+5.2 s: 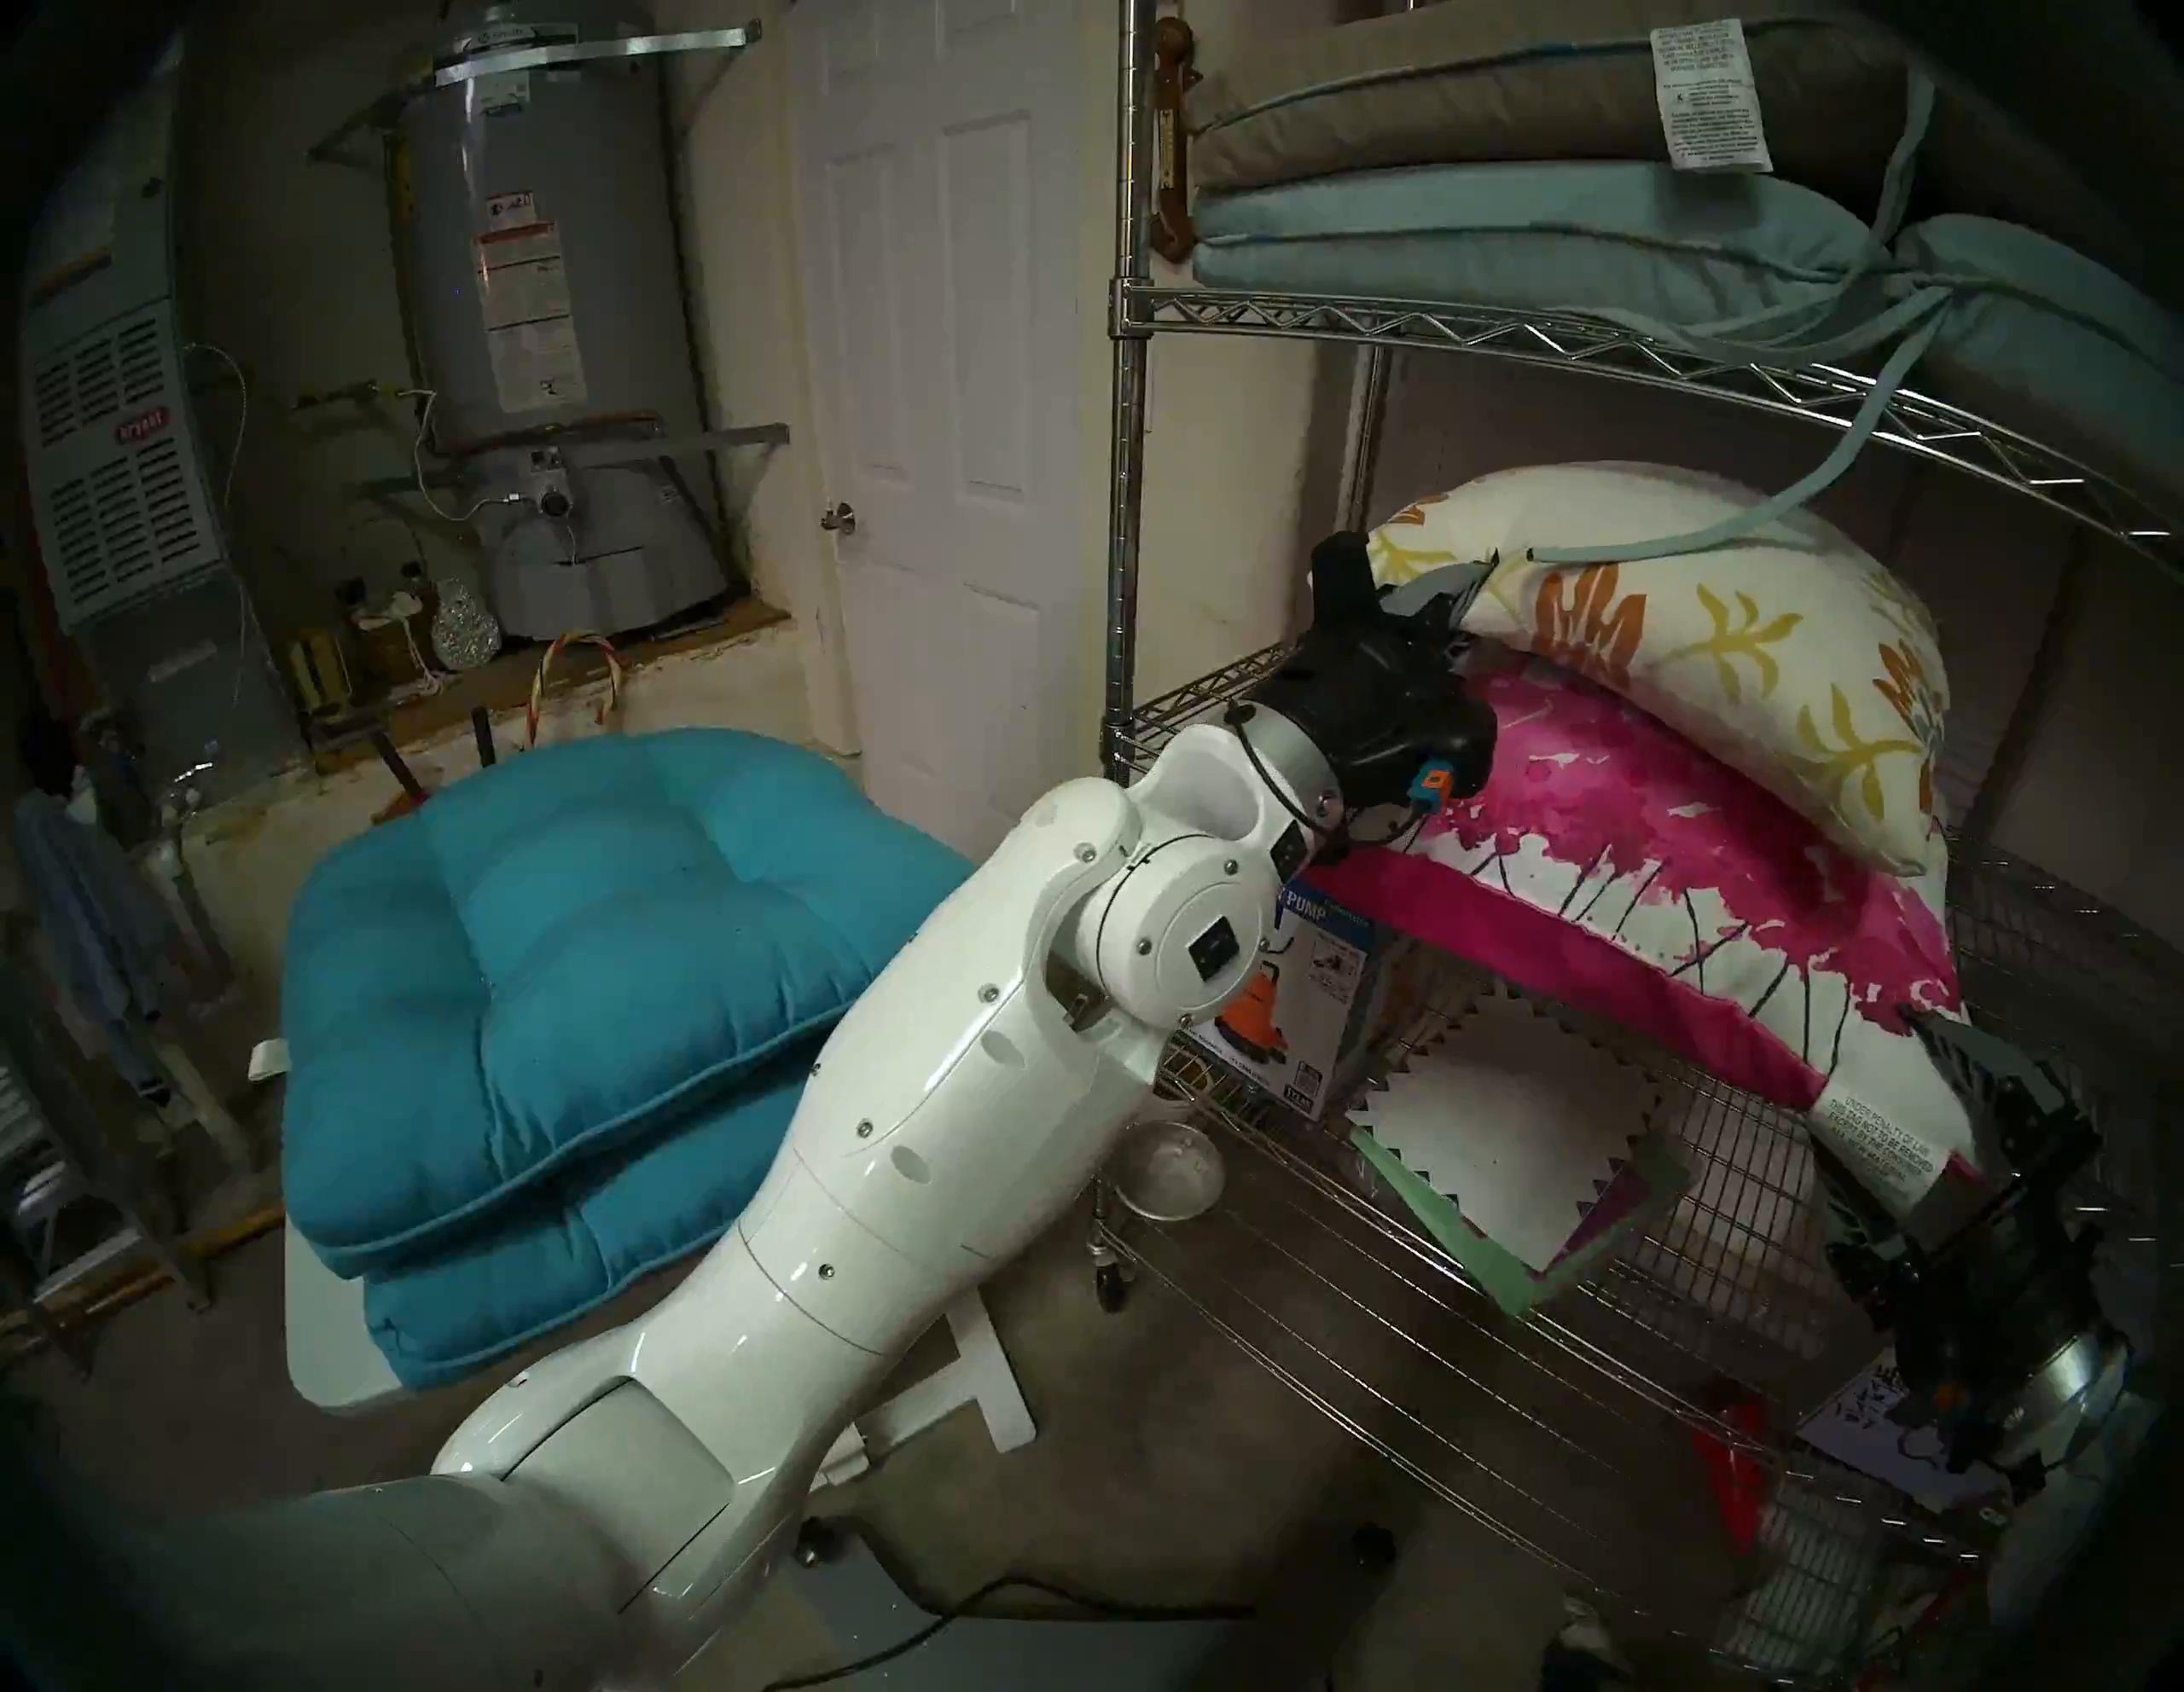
cream floral cushion: (1679, 631) (1611, 620) (1543, 611) (1501, 607) (1430, 573) (1314, 556) (1184, 525) (958, 534) (750, 561) (592, 593) (543, 608)
robot's left gripper: (1502, 570)/(1504, 586) (1431, 542)/(1434, 558) (1329, 534)/(1334, 550) (1287, 526)/(1292, 542) (1224, 469)/(1230, 486) (1106, 439)/(1114, 457) (1000, 385)/(1010, 403) (821, 362)/(834, 380) (607, 383)/(622, 400) (398, 426)/(412, 439) (394, 479)/(407, 491)

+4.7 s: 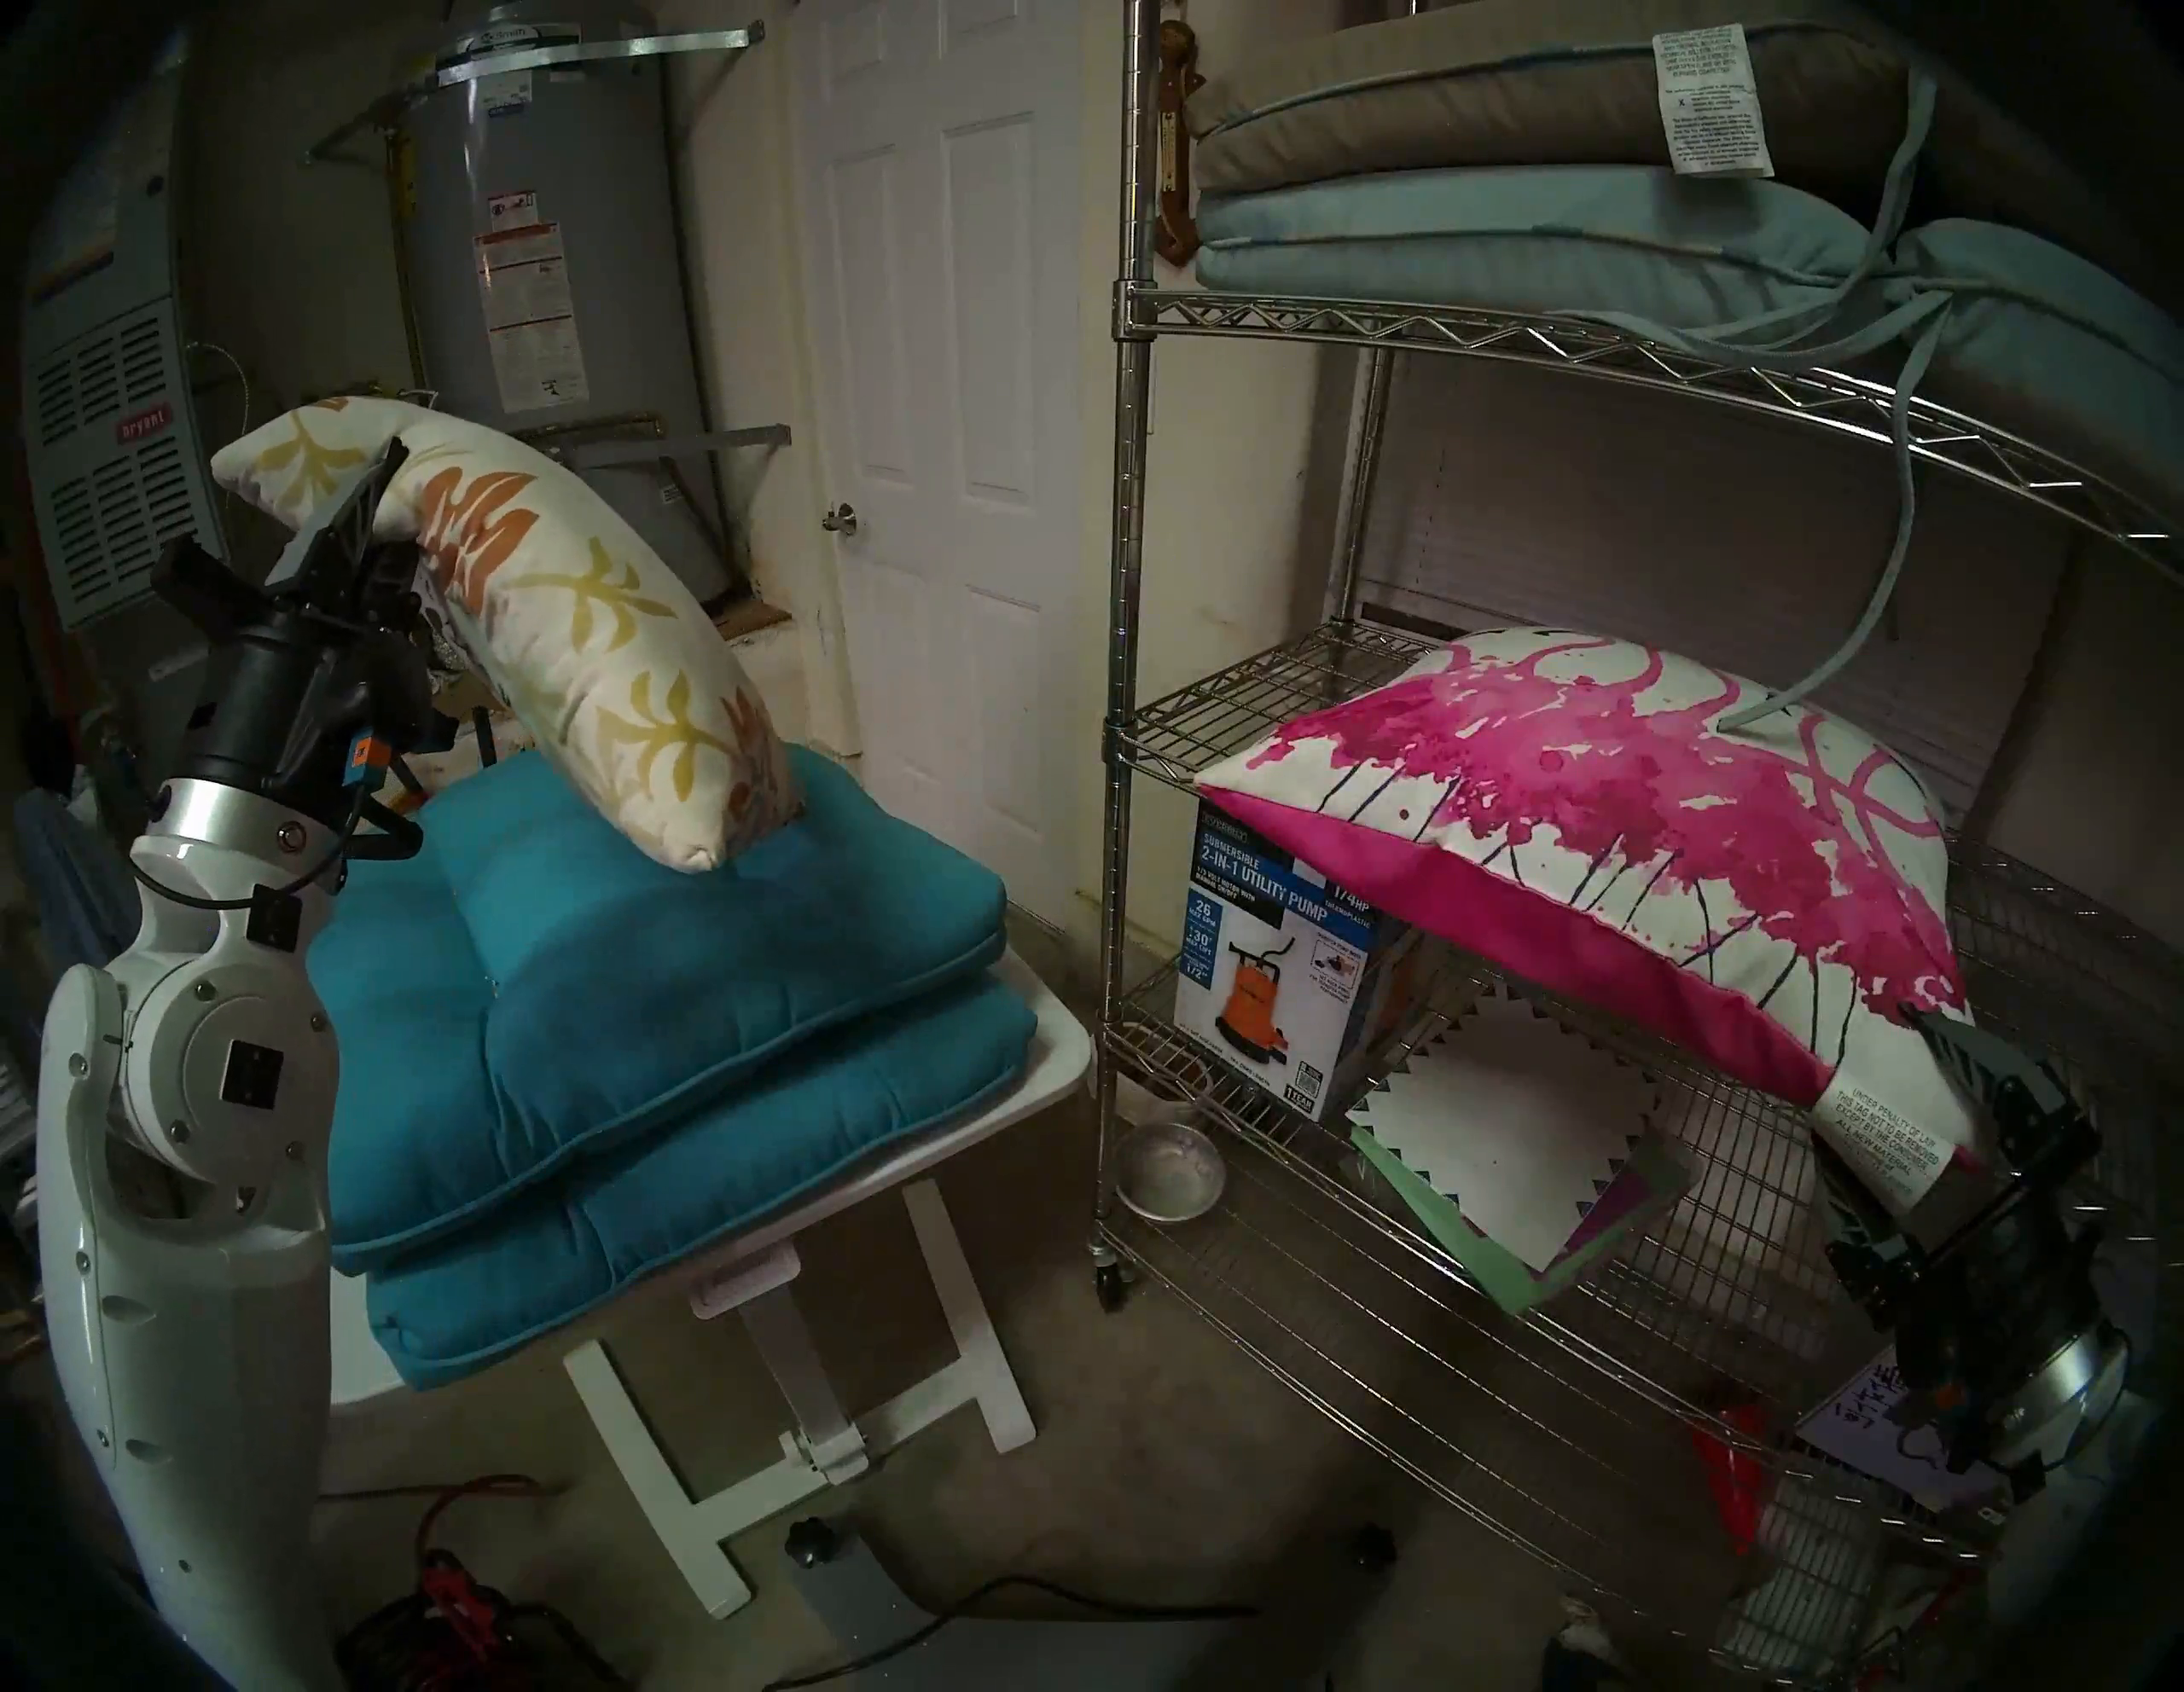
cream floral cushion: (539, 604) (546, 611) (525, 662) (503, 713) (509, 750) (523, 787) (504, 811) (468, 820) (491, 860) (528, 848) (542, 843)
robot's left gripper: (385, 458)/(399, 471) (400, 465)/(413, 477) (413, 402)/(425, 414) (352, 528)/(365, 539) (324, 658)/(337, 667) (350, 743)/(363, 751) (322, 842)/(336, 849) (241, 910)/(255, 913) (251, 950)/(266, 953) (273, 921)/(408, 962) (296, 915)/(428, 969)

